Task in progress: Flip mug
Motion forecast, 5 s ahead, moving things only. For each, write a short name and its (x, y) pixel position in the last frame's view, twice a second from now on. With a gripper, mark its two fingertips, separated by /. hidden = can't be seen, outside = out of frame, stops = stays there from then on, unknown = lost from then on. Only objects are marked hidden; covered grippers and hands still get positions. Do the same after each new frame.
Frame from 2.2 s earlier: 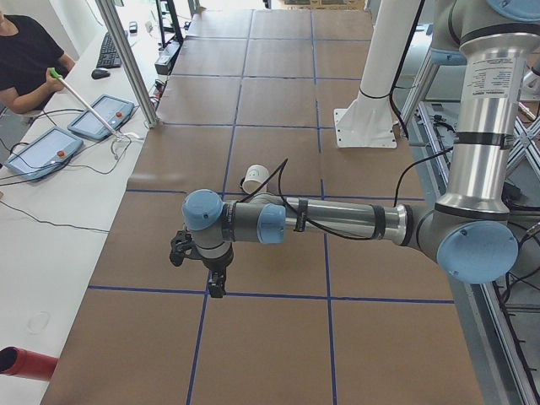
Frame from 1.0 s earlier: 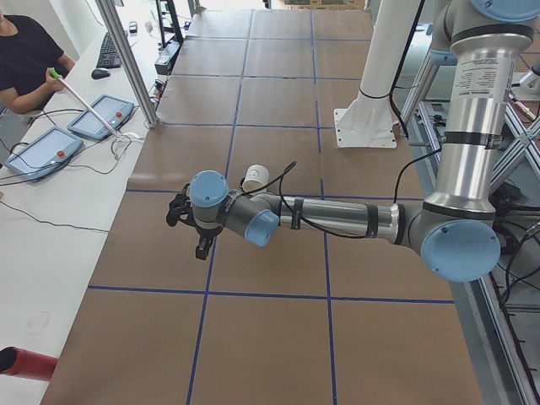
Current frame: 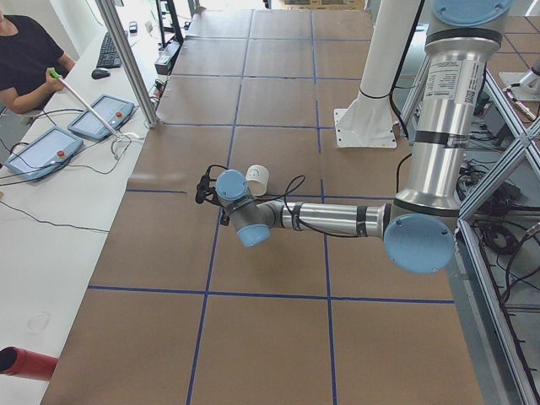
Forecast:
white mug with black handle: (255, 179) (255, 179) (255, 179) (255, 179) (255, 179) (255, 179) (255, 178) (259, 170) (260, 154) (251, 125) (245, 108)
robot's left gripper: (226, 217)/(233, 194) (236, 213)/(239, 189) (241, 203)/(241, 180) (245, 193)/(243, 171) (246, 189)/(244, 167) (248, 185)/(247, 165) (251, 182)/(251, 166) (255, 173)/(255, 168) (262, 149)/(261, 148) (254, 120)/(254, 118) (245, 109)/(245, 107)

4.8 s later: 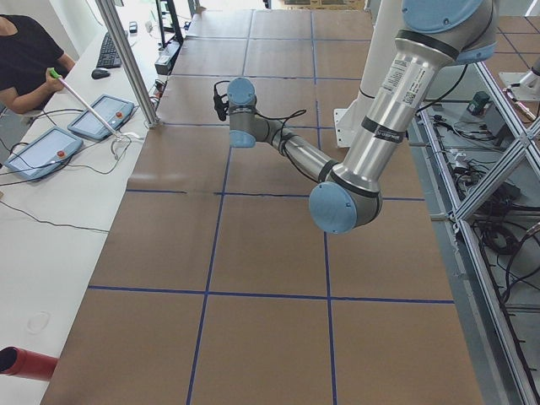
white mug with black handle: (245, 106) (245, 110) (248, 111) (251, 111) (255, 112) (259, 116) (264, 119) stops
robot's left gripper: (248, 111)/(247, 109) (245, 105)/(244, 103) (250, 100)/(249, 98) (252, 100)/(252, 99) (255, 107)/(256, 106) (260, 110)/(260, 109) (266, 112)/(266, 109) (266, 111)/(267, 101) (255, 101)/(258, 89) (236, 110)/(242, 98) (212, 143)/(224, 130)

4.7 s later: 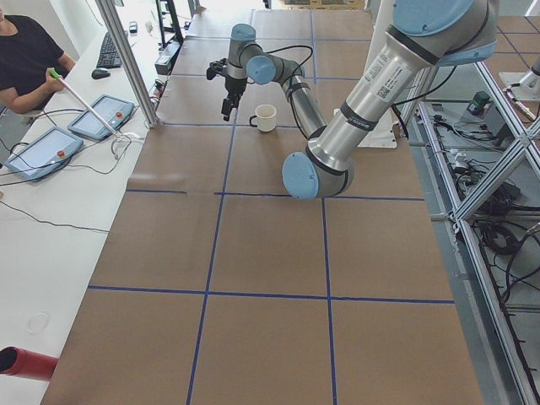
robot's left gripper: (227, 120)/(236, 108) (204, 161)/(218, 147) (194, 208)/(210, 190) (198, 274)/(214, 250) (215, 297)/(227, 269) (222, 289)/(232, 260) (230, 297)/(238, 267) stops

